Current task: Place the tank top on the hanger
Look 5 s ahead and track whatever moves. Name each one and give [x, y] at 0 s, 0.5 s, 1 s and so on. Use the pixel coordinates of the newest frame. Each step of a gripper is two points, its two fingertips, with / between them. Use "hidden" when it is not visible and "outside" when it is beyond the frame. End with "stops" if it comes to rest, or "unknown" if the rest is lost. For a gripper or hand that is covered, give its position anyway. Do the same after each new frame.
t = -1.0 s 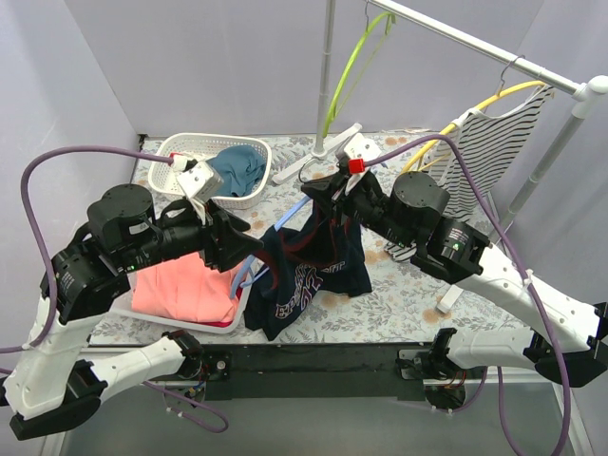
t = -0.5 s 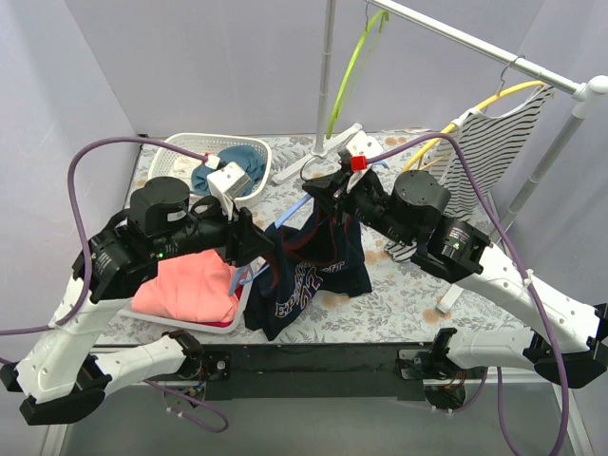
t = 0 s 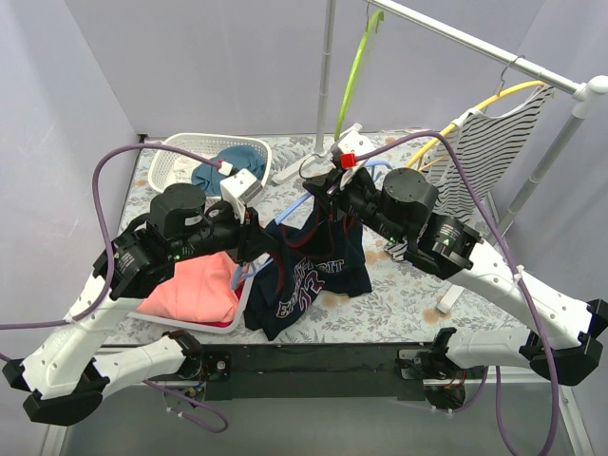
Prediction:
navy tank top: [307, 262] [307, 260] [307, 256] [308, 252] [308, 248] [306, 235] [310, 237] [326, 212] [358, 175] [367, 165] [371, 165]
light blue hanger: [309, 213] [307, 213] [308, 206] [311, 199] [319, 191] [309, 173] [325, 174] [355, 131] [385, 96] [398, 84] [406, 88]
lime green hanger: [358, 72] [360, 73] [361, 74] [363, 74] [364, 74] [359, 73] [355, 72] [358, 66] [358, 59] [360, 55] [361, 53]
robot's left gripper: [274, 238]/[278, 241] [275, 234]/[279, 238] [277, 224]/[281, 227] [290, 212]/[294, 215] [294, 201]/[298, 204] [285, 191]/[289, 194] [302, 181]/[306, 183] [338, 135]/[343, 138] [370, 104]/[375, 107] [386, 93]/[391, 95] [385, 101]/[394, 106]
robot's right gripper: [305, 181]/[305, 181] [304, 189]/[312, 182] [305, 208]/[324, 188] [327, 275]/[342, 252] [333, 299]/[347, 280] [333, 302]/[347, 285] [332, 303]/[347, 286] [331, 314]/[343, 297] stops

